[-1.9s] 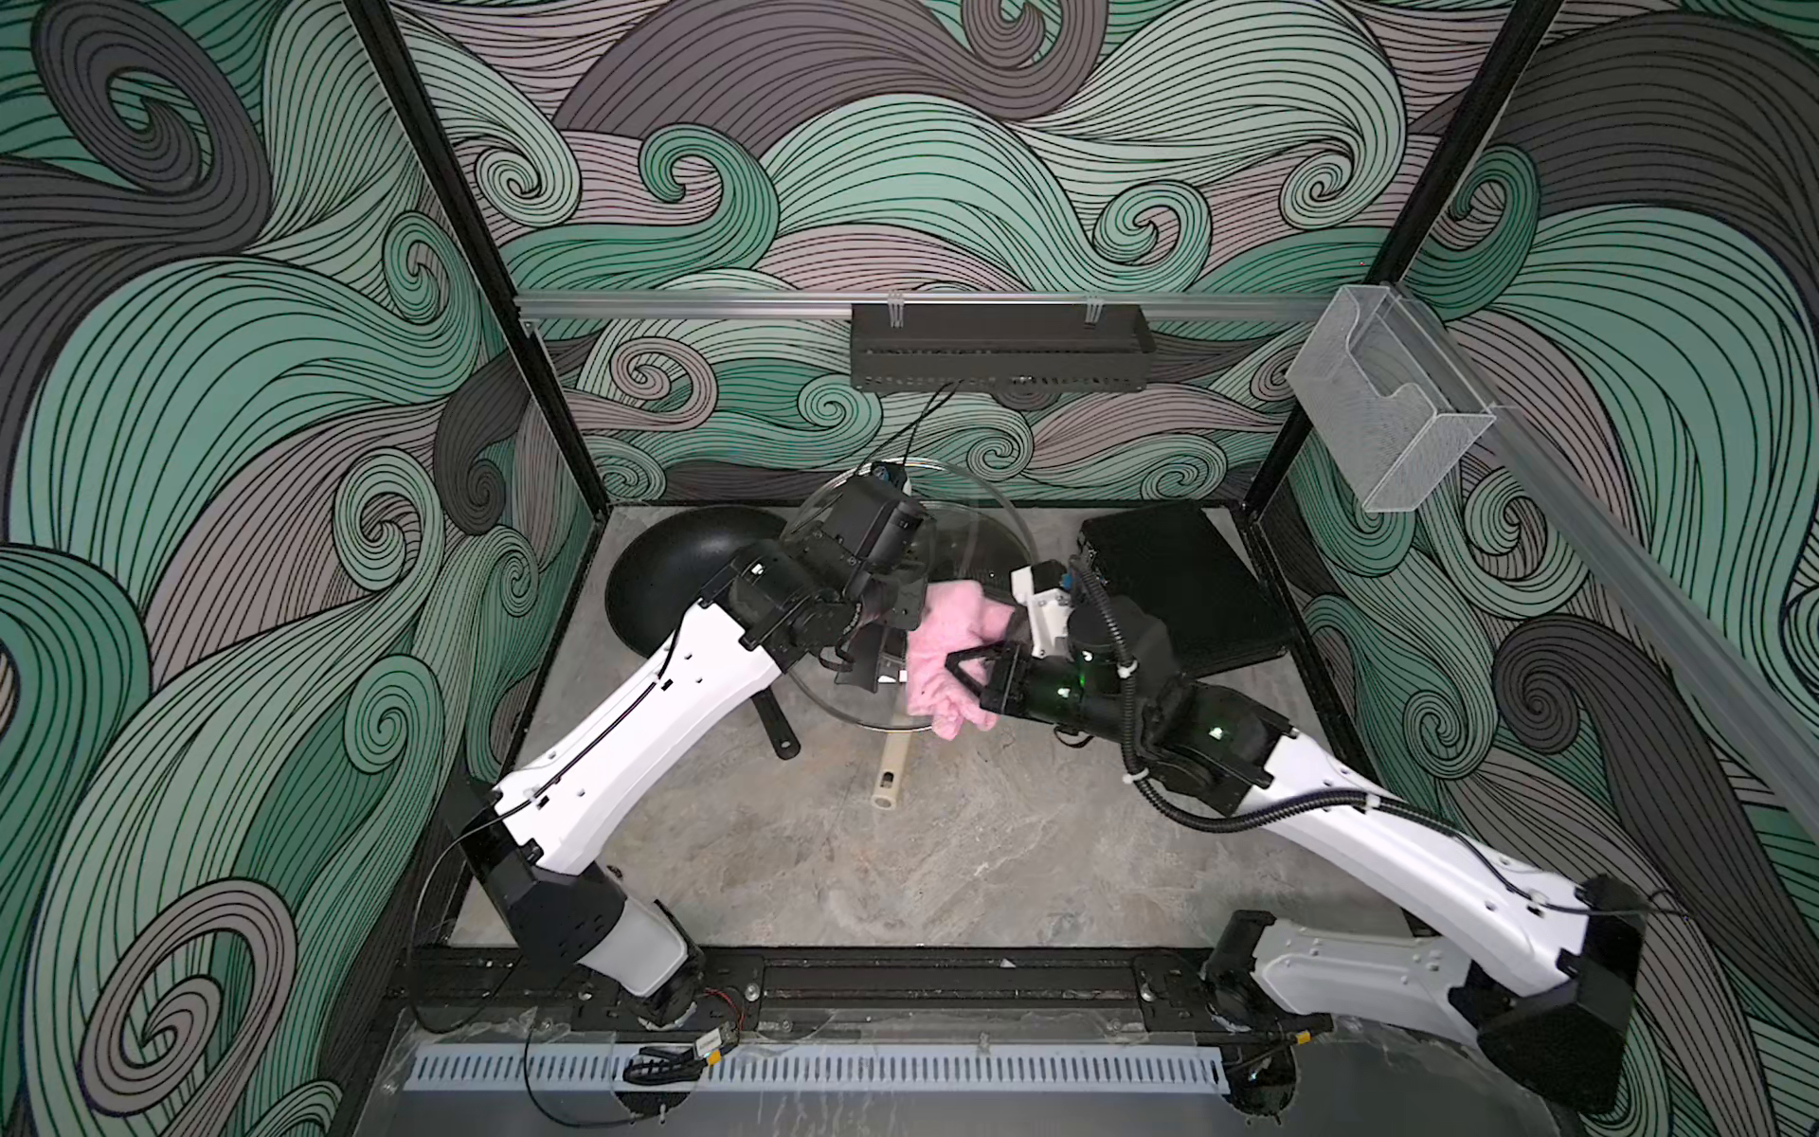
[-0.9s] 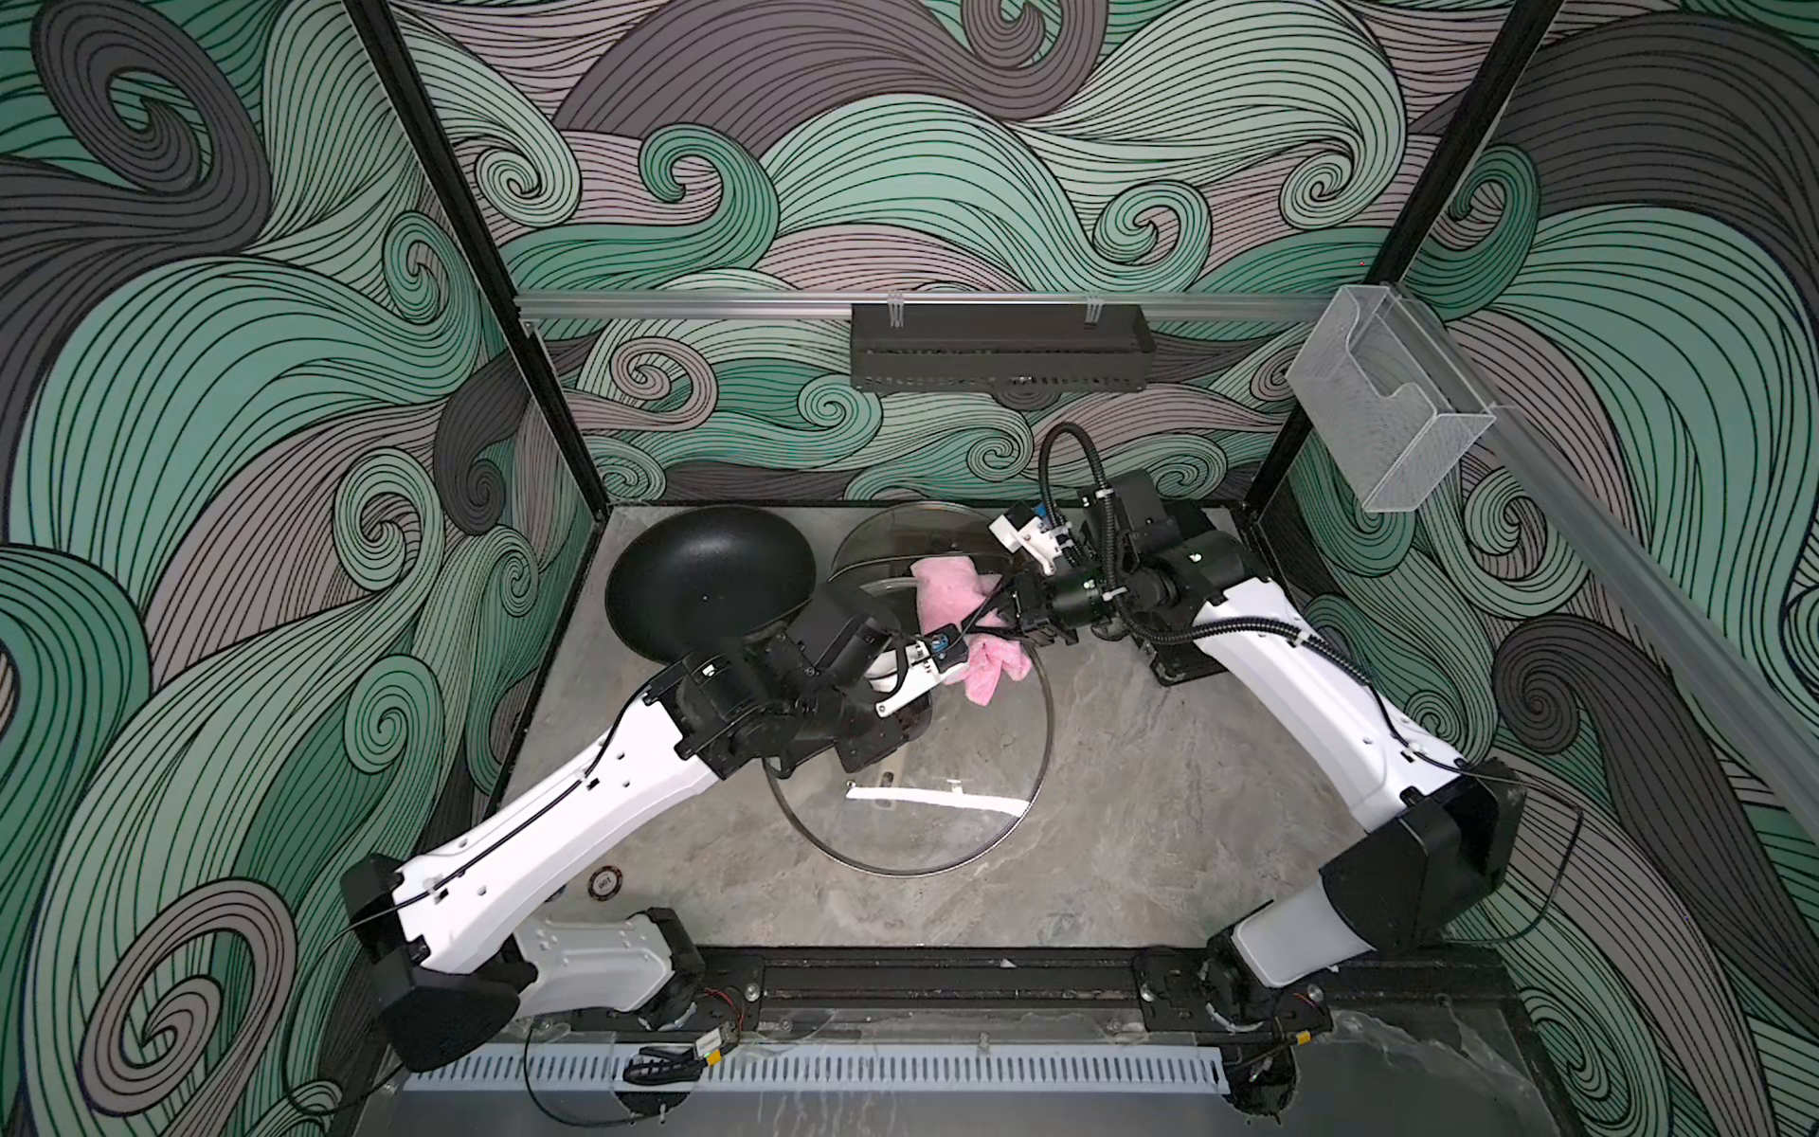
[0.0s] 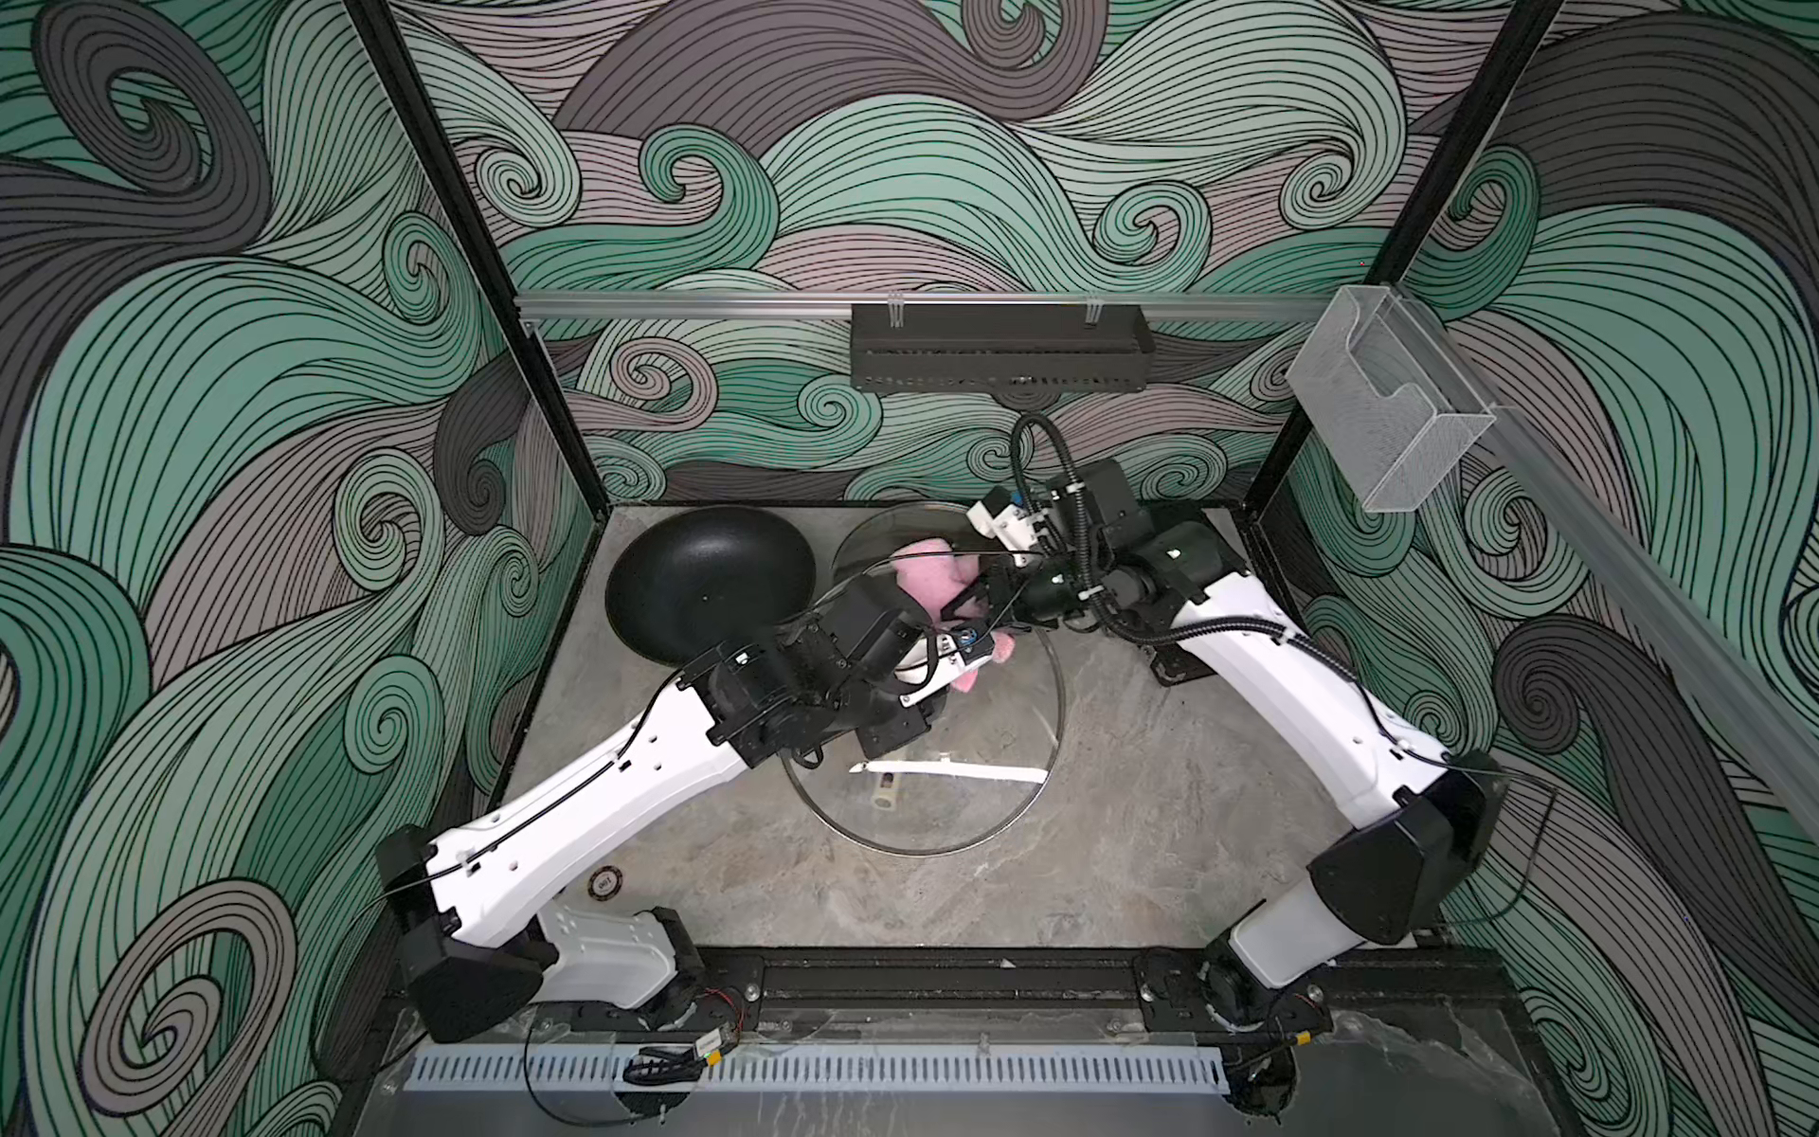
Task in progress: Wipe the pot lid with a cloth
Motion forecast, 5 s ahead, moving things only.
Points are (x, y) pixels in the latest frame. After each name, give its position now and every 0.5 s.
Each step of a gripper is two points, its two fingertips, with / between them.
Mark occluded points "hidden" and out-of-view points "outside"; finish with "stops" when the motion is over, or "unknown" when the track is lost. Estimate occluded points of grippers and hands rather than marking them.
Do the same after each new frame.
glass pot lid: (918, 702) (894, 636) (901, 600) (906, 592) (891, 610) (895, 662) (879, 644) (884, 607) (889, 580) (885, 596) (871, 656)
pink cloth: (952, 611) (990, 644) (932, 690) (908, 690) (980, 617) (939, 593) (972, 605) (915, 661) (877, 697) (943, 640) (959, 607)
robot's left gripper: (914, 677)/(926, 702) (886, 611)/(906, 629) (881, 578)/(906, 586) (887, 570)/(913, 574) (874, 588)/(899, 596) (890, 647)/(910, 662) (863, 624)/(886, 636) (866, 581)/(891, 586) (867, 566)/(892, 566) (869, 571)/(894, 573) (864, 646)/(884, 661)
robot's right gripper: (946, 617)/(949, 617) (999, 654)/(1002, 654) (927, 695)/(931, 695) (882, 699)/(885, 699) (986, 619)/(988, 620) (935, 592)/(938, 594) (971, 607)/(973, 608) (914, 686)/(917, 686) (851, 699)/(854, 700) (928, 656)/(931, 657) (973, 601)/(975, 602)

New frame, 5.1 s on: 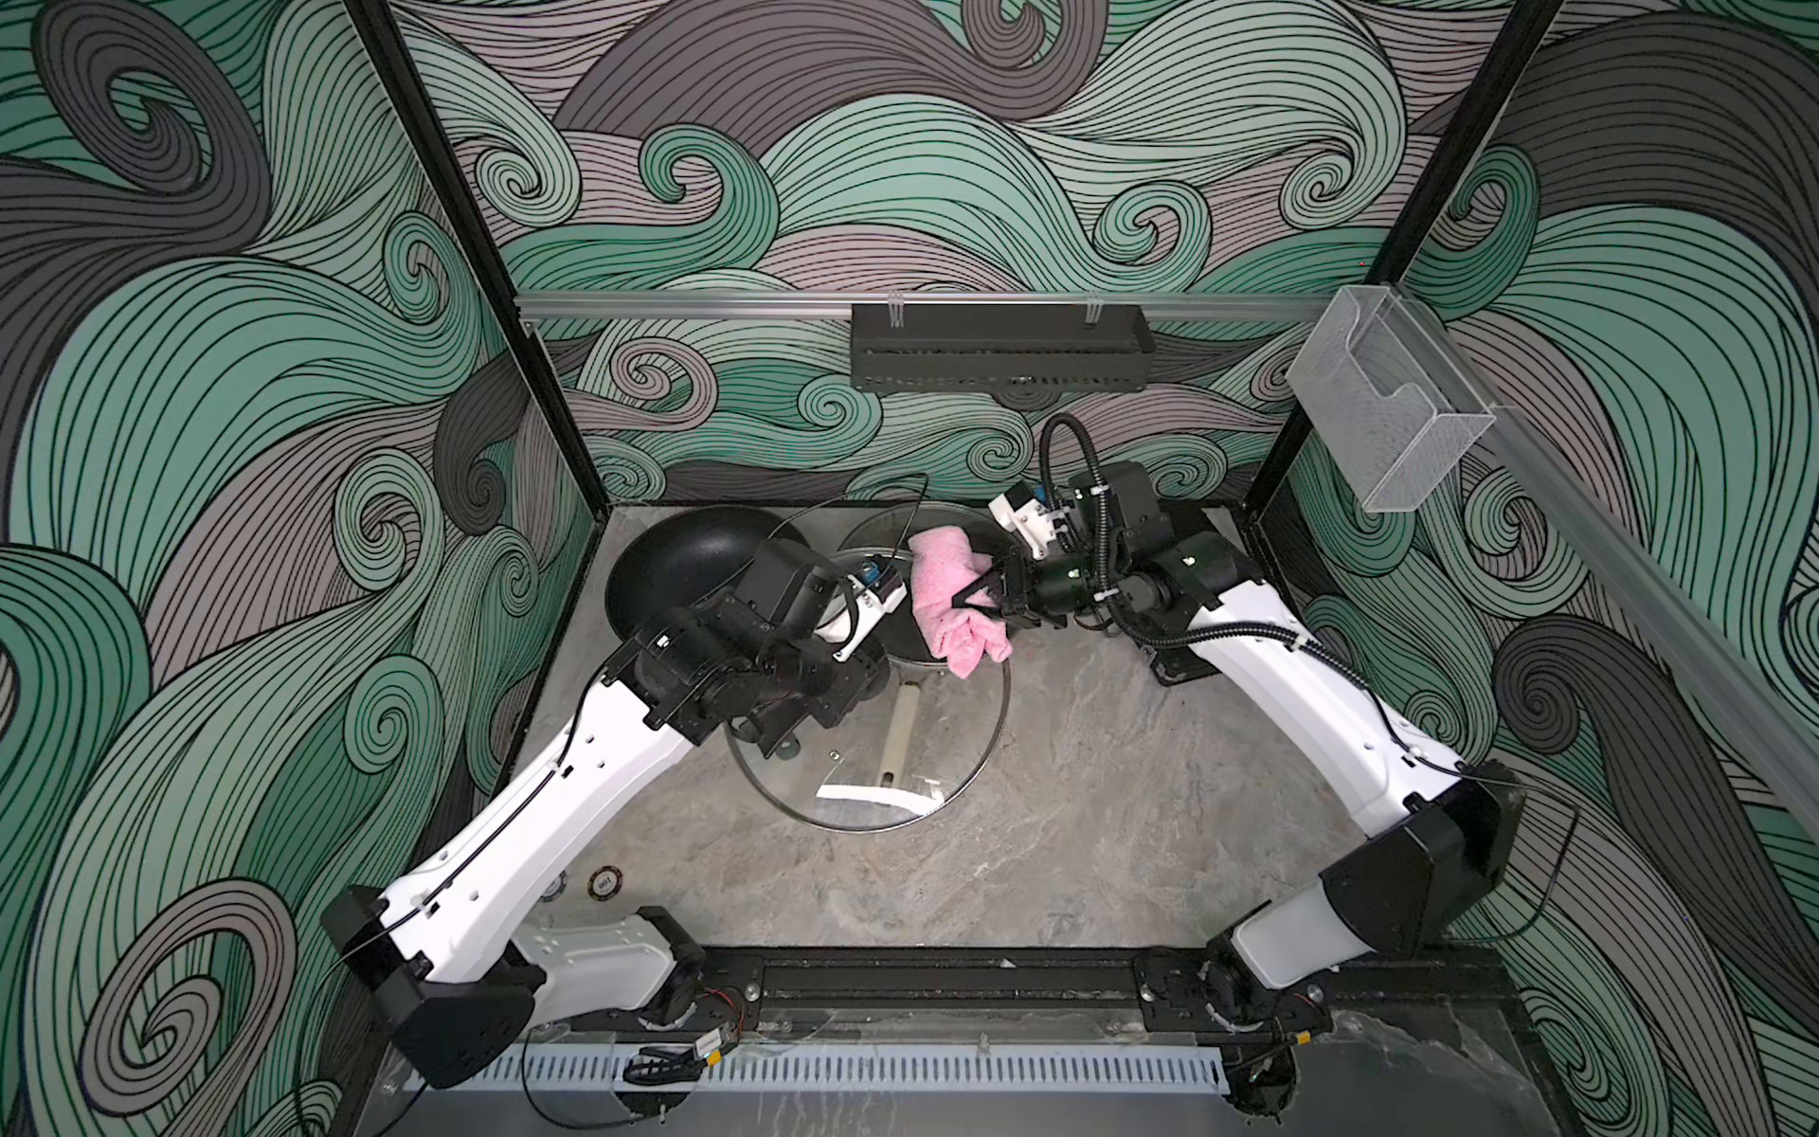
glass pot lid: (867, 677) (867, 694) (838, 641) (802, 607) (763, 591) (745, 582) (728, 574) (721, 575) stops
pink cloth: (958, 600) (901, 620) (1000, 617) (1021, 662) (1044, 710) (1056, 739) (1069, 767) stops
robot's left gripper: (858, 658)/(877, 676) (858, 672)/(874, 692) (824, 613)/(846, 624) (782, 584)/(806, 587) (736, 570)/(760, 570) (716, 578)/(738, 574) (707, 554)/(728, 551) (703, 550)/(724, 548) (693, 553)/(714, 551) stops
robot's right gripper: (957, 604)/(960, 605) (901, 623)/(903, 623) (1004, 617)/(1006, 619) (1022, 658)/(1025, 659) (1046, 713)/(1050, 714) (1061, 747)/(1065, 748) (1055, 763)/(1078, 767) (1043, 756)/(1079, 763) (1035, 744)/(1077, 755) stops

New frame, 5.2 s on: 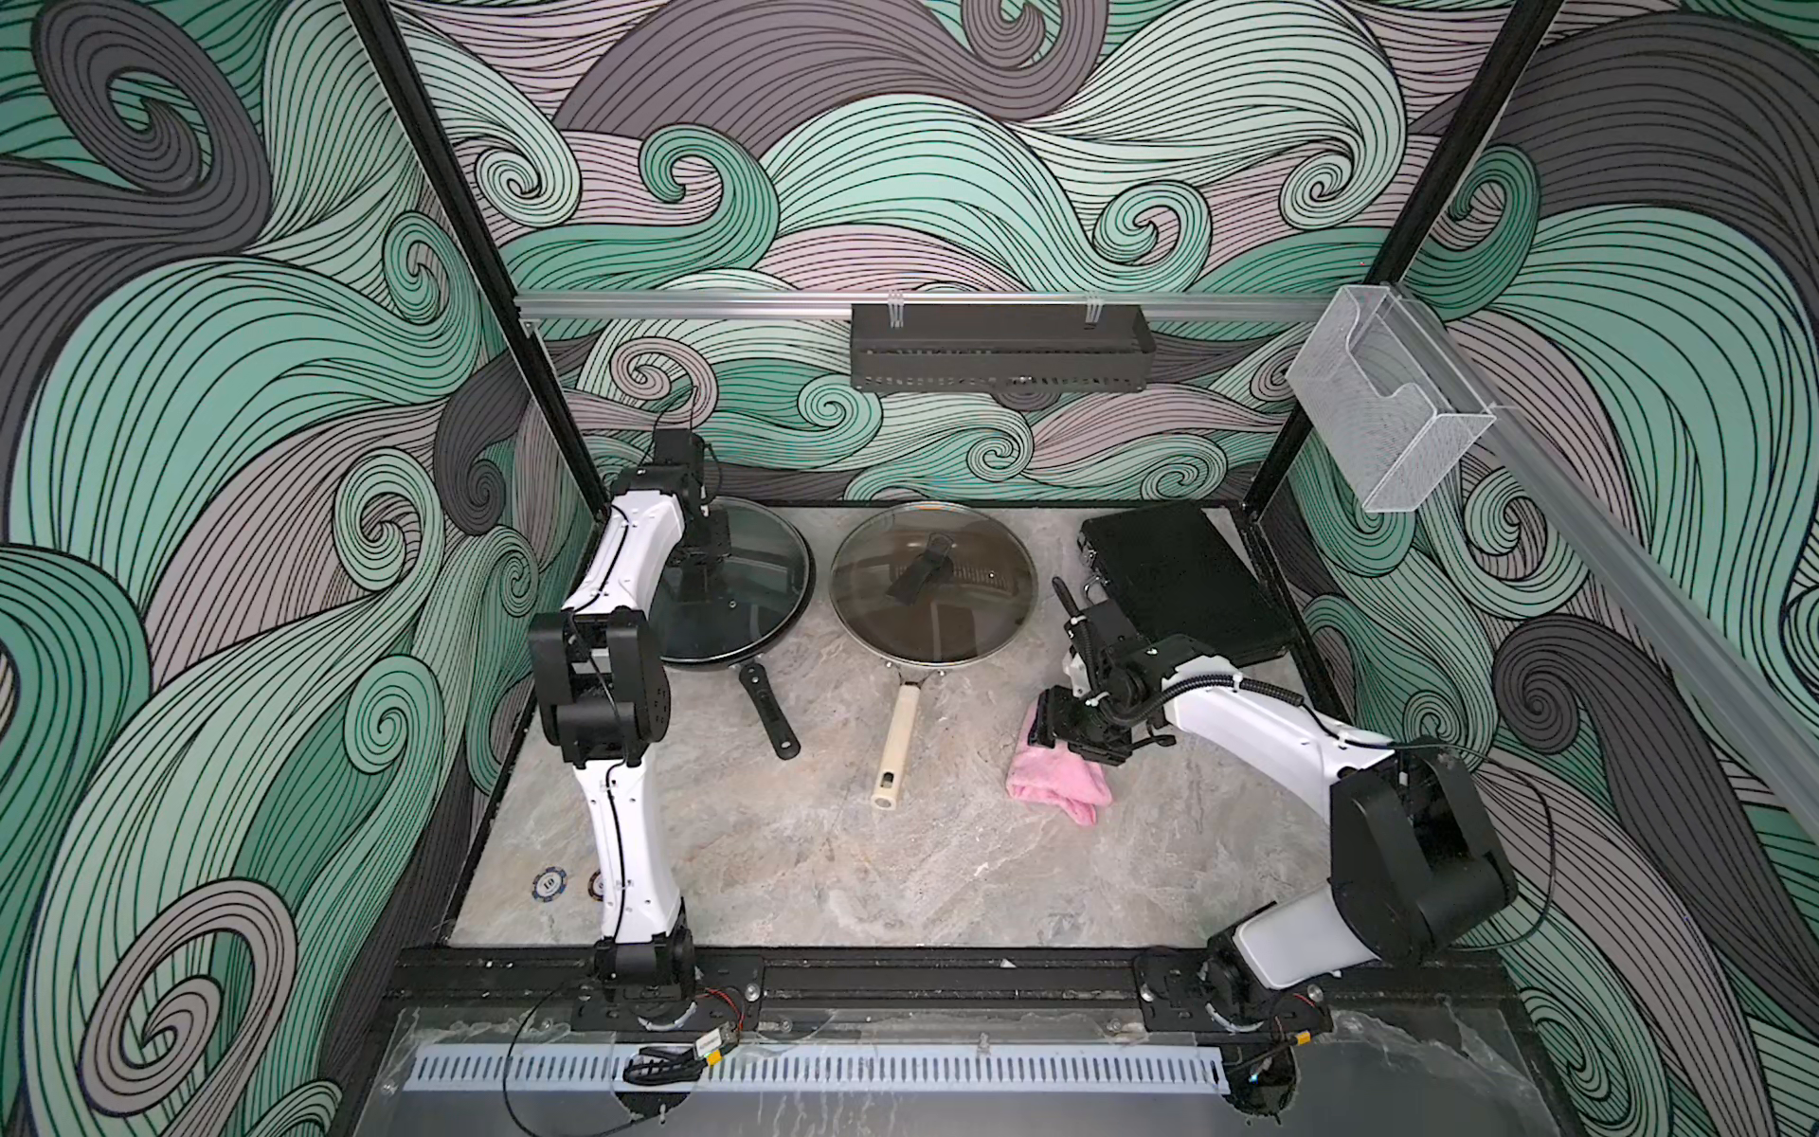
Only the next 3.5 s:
robot's left gripper: (691, 558)/(711, 556) (695, 561)/(714, 559) (697, 561)/(716, 558) (689, 554)/(714, 550) (672, 527)/(702, 522) (639, 528)/(689, 514) (634, 691)/(695, 674) (648, 652)/(706, 638)
robot's right gripper: (1031, 741)/(1073, 753) (1030, 741)/(1073, 754) (1024, 731)/(1075, 747) (1028, 716)/(1086, 737) (1032, 701)/(1090, 724) (1076, 648)/(1141, 665) (1156, 670)/(1233, 679) (1145, 651)/(1216, 658)

